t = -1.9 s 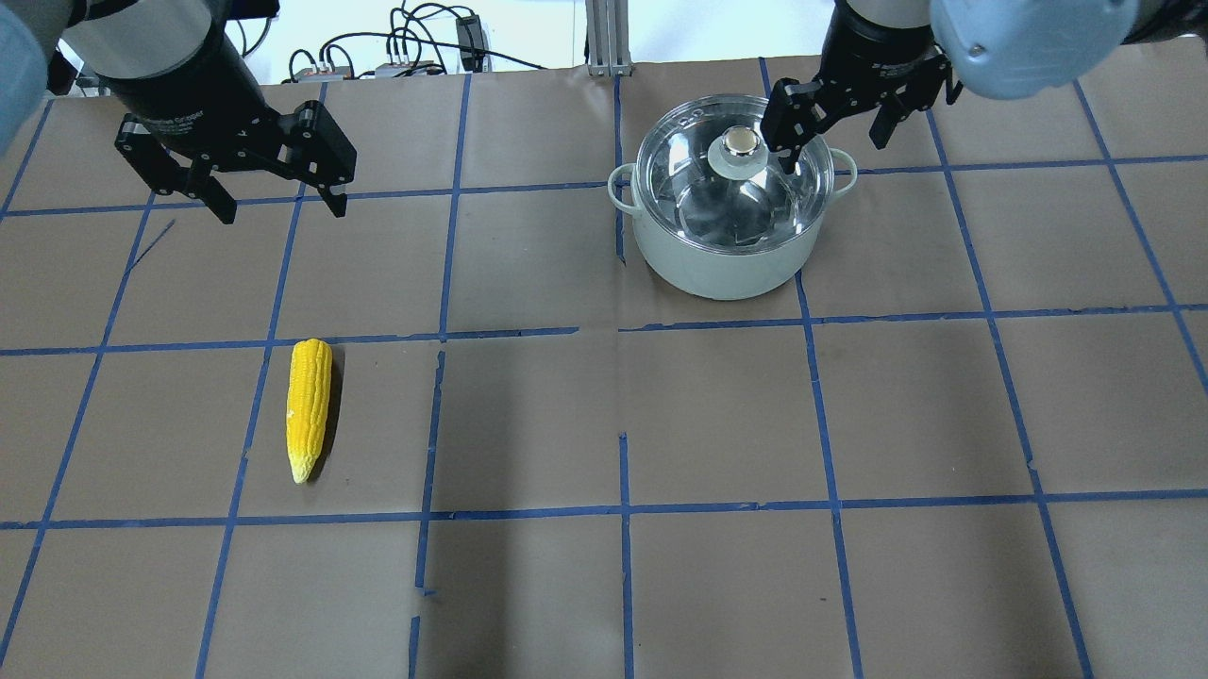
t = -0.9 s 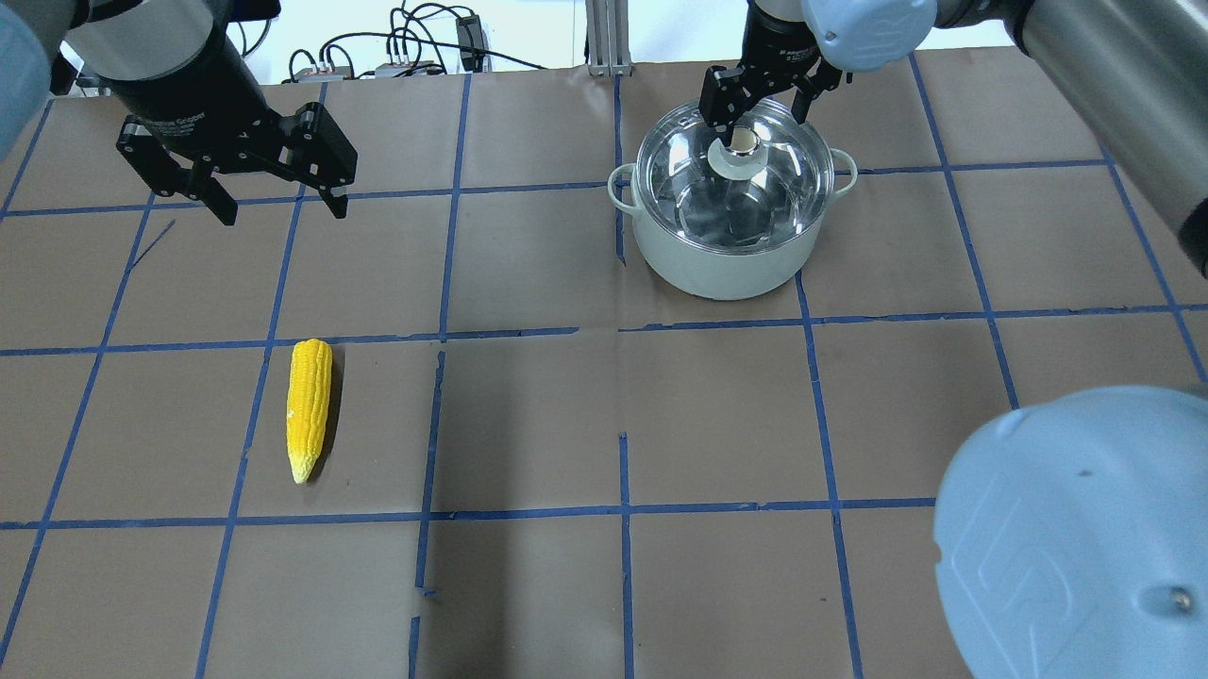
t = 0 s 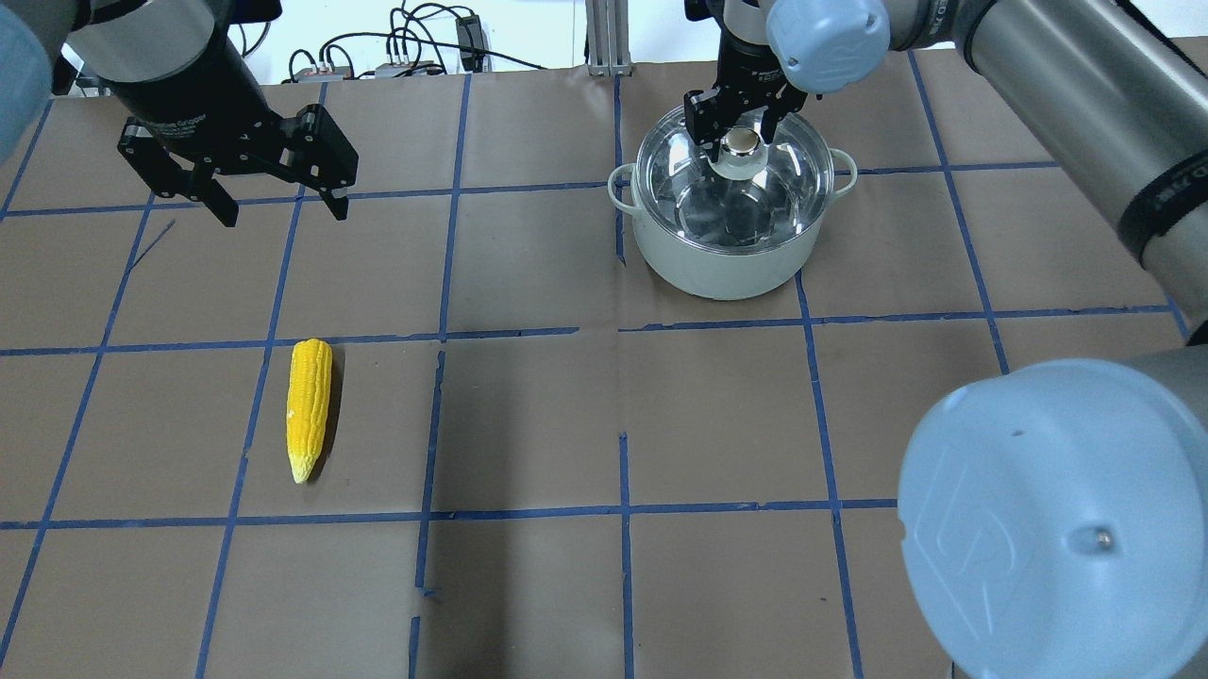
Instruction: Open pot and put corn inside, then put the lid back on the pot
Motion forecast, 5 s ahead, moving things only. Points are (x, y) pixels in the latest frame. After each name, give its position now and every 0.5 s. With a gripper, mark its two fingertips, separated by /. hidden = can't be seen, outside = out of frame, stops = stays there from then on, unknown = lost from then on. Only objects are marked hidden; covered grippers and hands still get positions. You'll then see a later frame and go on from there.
yellow corn cob: (309, 409) (309, 409) (309, 409) (309, 409) (309, 409) (309, 409) (309, 409) (323, 388) (391, 310) (504, 215) (614, 167)
glass pot lid: (732, 172) (738, 166) (773, 152) (795, 169) (813, 192) (832, 215) stops
robot's left gripper: (239, 218)/(340, 212) (239, 218)/(341, 212) (239, 220)/(341, 214) (263, 273)/(354, 270) (263, 346)/(340, 343) (260, 378)/(328, 373) (285, 383)/(337, 380) (311, 365)/(334, 364) (385, 270)/(406, 271) (495, 177)/(516, 177) (611, 113)/(632, 110)
robot's right gripper: (711, 157)/(761, 142) (724, 158)/(760, 146) (758, 134)/(801, 121) (809, 159)/(857, 146) (818, 194)/(866, 181) stops

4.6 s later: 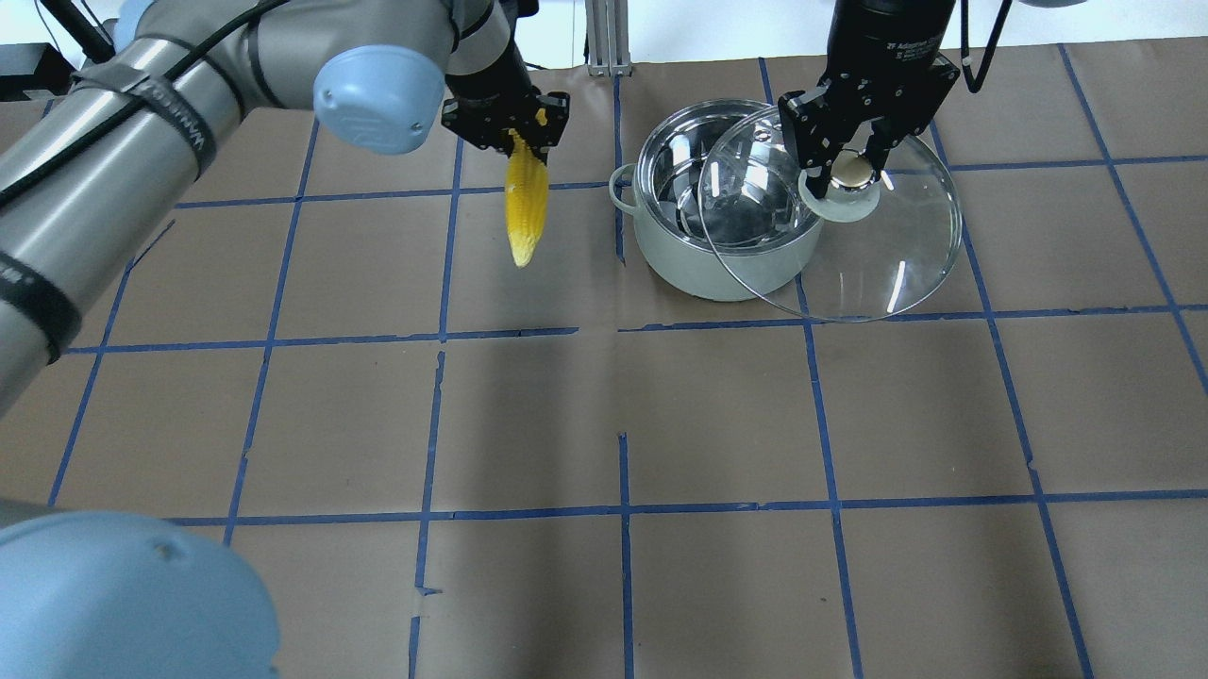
yellow corn cob: (527, 196) (635, 160) (686, 153) (694, 168) (731, 185) (744, 191) stops
glass pot lid: (830, 213) (832, 213) (835, 214) (843, 215) (825, 197) (785, 164) (734, 146) (727, 153) stops
robot's left gripper: (518, 160)/(540, 159) (632, 110)/(652, 108) (678, 120)/(697, 118) (668, 133)/(711, 128) (630, 119)/(700, 111) (537, 110)/(610, 106) (394, 148)/(474, 145) (288, 200)/(380, 198) (248, 213)/(347, 209) stops
robot's right gripper: (814, 193)/(862, 180) (815, 193)/(863, 179) (817, 193)/(865, 179) (827, 196)/(874, 184) (816, 187)/(862, 175) (771, 148)/(813, 136) (720, 128)/(758, 116) (712, 136)/(748, 125) (714, 137)/(750, 125) (715, 142)/(750, 130) (716, 146)/(751, 135)

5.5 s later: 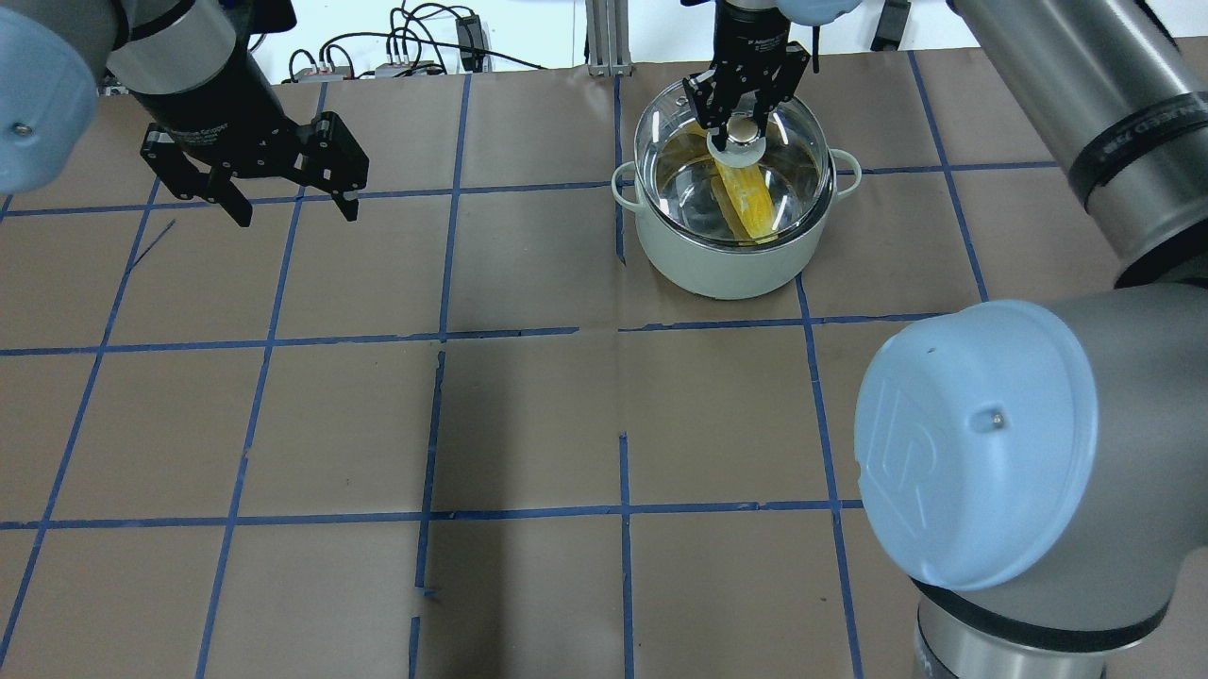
robot's right gripper: (718, 148)/(754, 137) (716, 142)/(752, 131) (717, 147)/(753, 135) (720, 151)/(756, 140) (721, 153)/(756, 142) (720, 154)/(756, 143) (723, 154)/(759, 143) (715, 154)/(768, 138) (708, 154)/(773, 134) (698, 149)/(764, 129) (689, 152)/(755, 134)

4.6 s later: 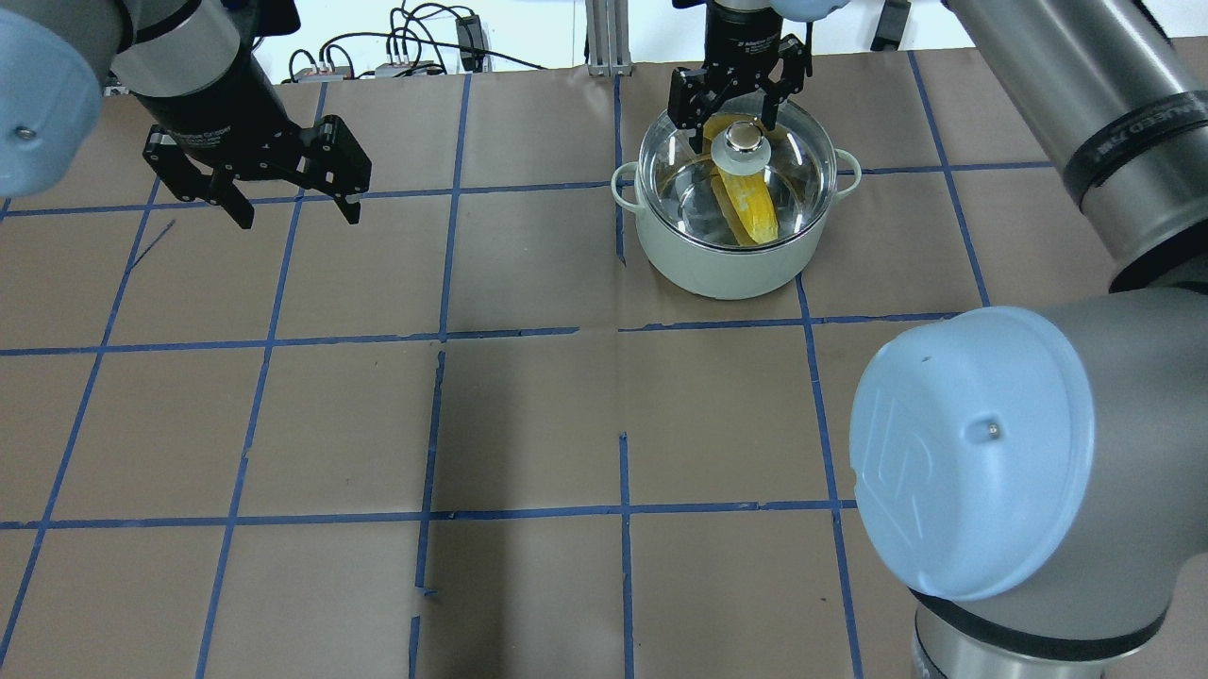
robot's right gripper: (696, 150)/(763, 131) (686, 151)/(753, 133) (685, 147)/(751, 129) (690, 139)/(755, 120) (680, 128)/(745, 108) (675, 136)/(739, 117) (670, 135)/(735, 117) (667, 139)/(732, 121) (670, 144)/(734, 127) (670, 136)/(735, 118) (705, 116)/(778, 98)

